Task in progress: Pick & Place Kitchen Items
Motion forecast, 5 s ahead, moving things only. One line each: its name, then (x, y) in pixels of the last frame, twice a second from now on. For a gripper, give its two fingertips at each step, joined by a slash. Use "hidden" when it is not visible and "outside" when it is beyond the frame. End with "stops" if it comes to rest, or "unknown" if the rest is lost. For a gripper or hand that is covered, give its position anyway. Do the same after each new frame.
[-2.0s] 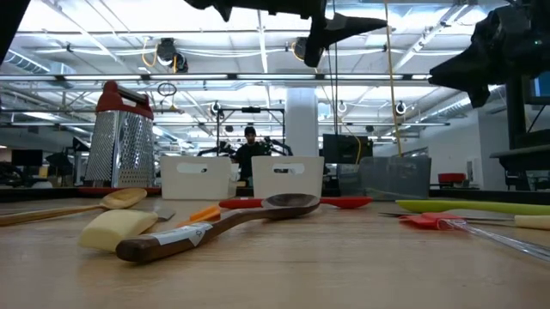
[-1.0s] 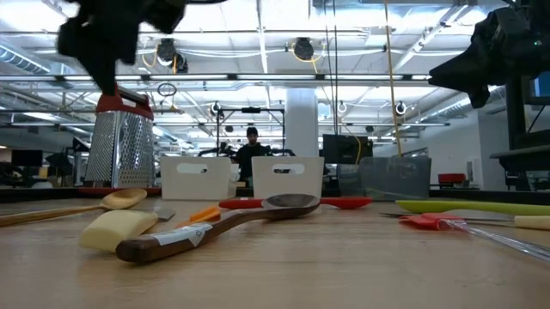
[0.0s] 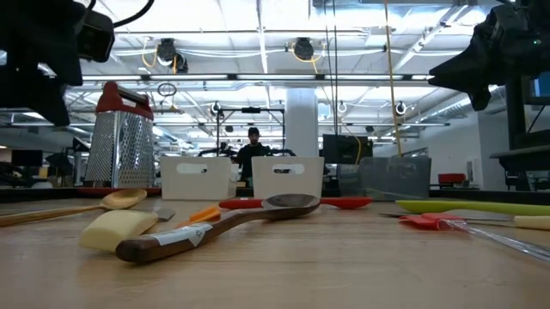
orange silicone brush with clear handle: (203, 215) (203, 215) (203, 215) (203, 215) (203, 215) (203, 215) (203, 215) (203, 215) (203, 215) (209, 215) (228, 219)
dark wooden spoon: (225, 223) (225, 223) (225, 223) (225, 223) (225, 223) (225, 223) (225, 223) (225, 223) (225, 223) (230, 223) (257, 224)
robot's left gripper: (67, 124)/(78, 83) outside/(13, 105) outside (77, 75)/(82, 16) (178, 82)/(170, 33) (225, 135)/(188, 128) (230, 187)/(182, 193) (236, 205)/(185, 212) (234, 217)/(190, 222) (236, 214)/(200, 217) (247, 208)/(219, 210)

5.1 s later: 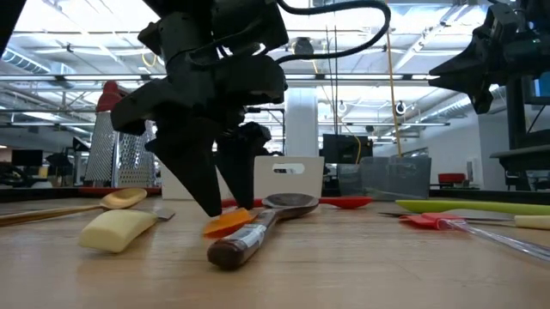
dark wooden spoon: (264, 224) (267, 225) (267, 225) (267, 225) (267, 225) (267, 225) (267, 225) (267, 225) (267, 225) (267, 225) (280, 225)
robot's left gripper: (249, 207)/(216, 211) (251, 205)/(204, 213) (249, 204)/(200, 213) (249, 205)/(201, 213) (249, 204)/(202, 212) (257, 201)/(211, 209) (258, 200)/(211, 209) (256, 201)/(205, 213) (255, 215)/(201, 228) (244, 222)/(186, 233) (228, 227)/(187, 234)

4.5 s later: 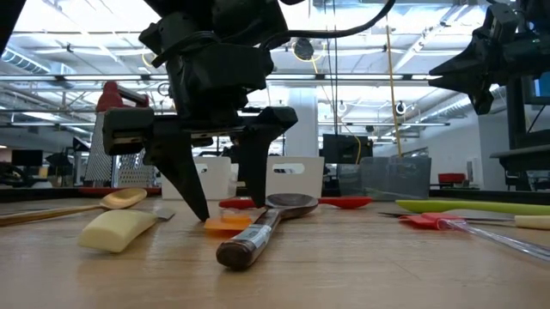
dark wooden spoon: (267, 225) (280, 225) (293, 226) (299, 226) stops
robot's left gripper: (244, 222)/(186, 233) (228, 227)/(187, 234) (222, 227)/(219, 227) (225, 226)/(225, 226) (223, 224)/(223, 224) (220, 209)/(219, 209) (237, 167)/(237, 167) (234, 156)/(234, 155) (251, 148)/(253, 147) (233, 157)/(265, 137) (226, 165)/(280, 133)

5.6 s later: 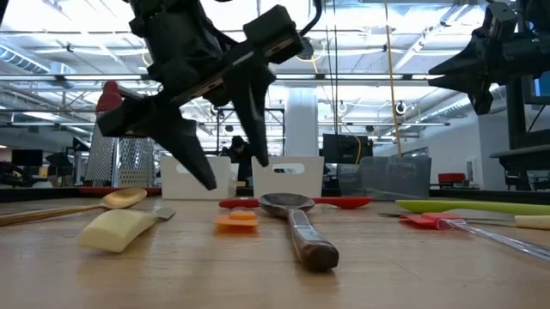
orange silicone brush with clear handle: (238, 219) (238, 219) (238, 219) (237, 218) (240, 217) (243, 216) (240, 216) (233, 174) (272, 118) (312, 61) (352, 17)
robot's left gripper: (217, 185)/(265, 162) (211, 223)/(263, 203) (196, 252)/(247, 239) (199, 257)/(221, 253) (223, 252)/(224, 252) (213, 231)/(213, 231) (213, 214)/(214, 214) (223, 158)/(223, 158) (279, 74)/(279, 73) (335, 25)/(335, 25) (348, 9)/(348, 9)
robot's right gripper: (430, 74)/(430, 83) (430, 74)/(430, 83) (430, 74)/(430, 83) (430, 74)/(430, 83) (430, 74)/(430, 83) (430, 74)/(430, 83) (430, 74)/(430, 83) (430, 74)/(430, 83) (431, 72)/(430, 82) (430, 56)/(423, 77) (421, 46)/(411, 80)

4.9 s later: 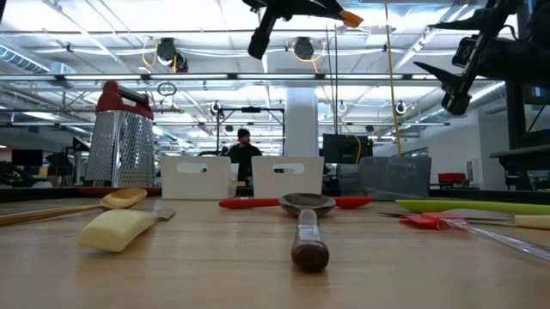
orange silicone brush with clear handle: (344, 16) (383, 19) (399, 16) (401, 12) (404, 10) (404, 18) (396, 68) (388, 119) (381, 176) (379, 186) (379, 186)
robot's left gripper: (344, 13)/(344, 13) (389, 3)/(389, 3) (397, 5)/(397, 5) (399, 3)/(399, 3) (399, 2)/(399, 2) outside (384, 39)/(402, 6) (374, 53)/(393, 23) (378, 44)/(398, 10) (381, 39)/(402, 2) (379, 41)/(400, 5)
robot's right gripper: (423, 46)/(413, 80) (408, 27)/(398, 62) (399, 7)/(387, 44) outside/(365, 28) (370, 7)/(369, 8) (369, 8)/(369, 8) (364, 40)/(364, 40) (361, 70)/(361, 70) (356, 118)/(356, 118) stops

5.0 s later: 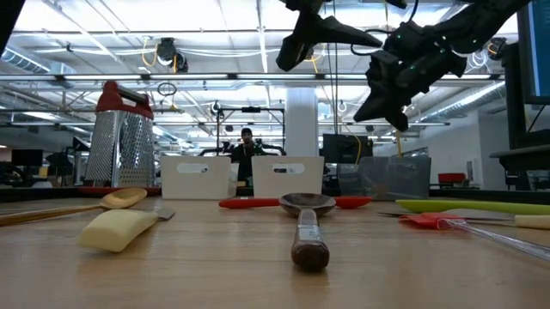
robot's left gripper: (379, 41)/(400, 5) (363, 62)/(386, 29) (360, 60)/(384, 25) (362, 55)/(386, 17) (363, 55)/(387, 18) (365, 54)/(389, 17) (366, 54)/(390, 17) (361, 60)/(384, 24) (332, 75)/(354, 43) (287, 51)/(300, 12) (192, 38)/outside
robot's right gripper: (354, 119)/(354, 119) (349, 131)/(349, 132) (343, 149)/(343, 149) (342, 158)/(342, 158) (346, 163)/(346, 163) (350, 165)/(350, 165) (355, 166)/(355, 166) (358, 148)/(358, 148) (401, 81)/(401, 81) (462, 83)/(462, 83) (475, 34)/(474, 35)

